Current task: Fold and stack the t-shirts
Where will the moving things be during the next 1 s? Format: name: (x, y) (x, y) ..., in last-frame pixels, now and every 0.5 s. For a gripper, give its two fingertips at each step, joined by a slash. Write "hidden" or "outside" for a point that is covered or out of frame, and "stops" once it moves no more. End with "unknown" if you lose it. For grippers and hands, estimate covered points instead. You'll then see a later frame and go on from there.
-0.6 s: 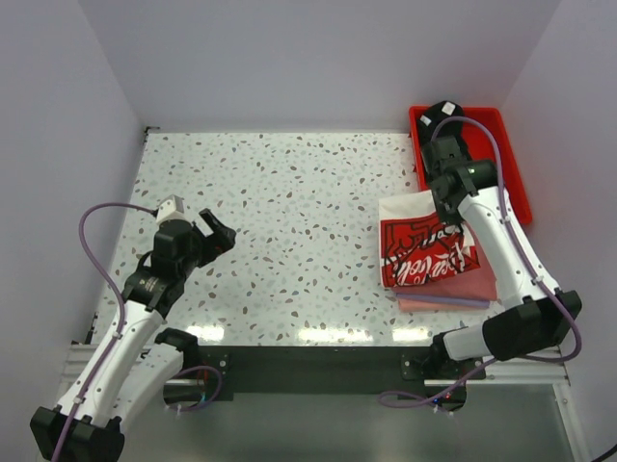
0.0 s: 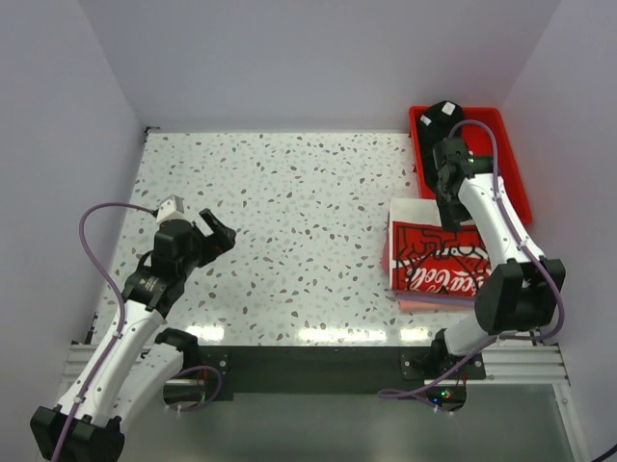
robot's left gripper: (205, 247)/(233, 232) (204, 249)/(232, 233) (178, 241)/(208, 220)
robot's right gripper: (462, 228)/(497, 220) (448, 214)/(488, 215) (411, 202)/(445, 206)

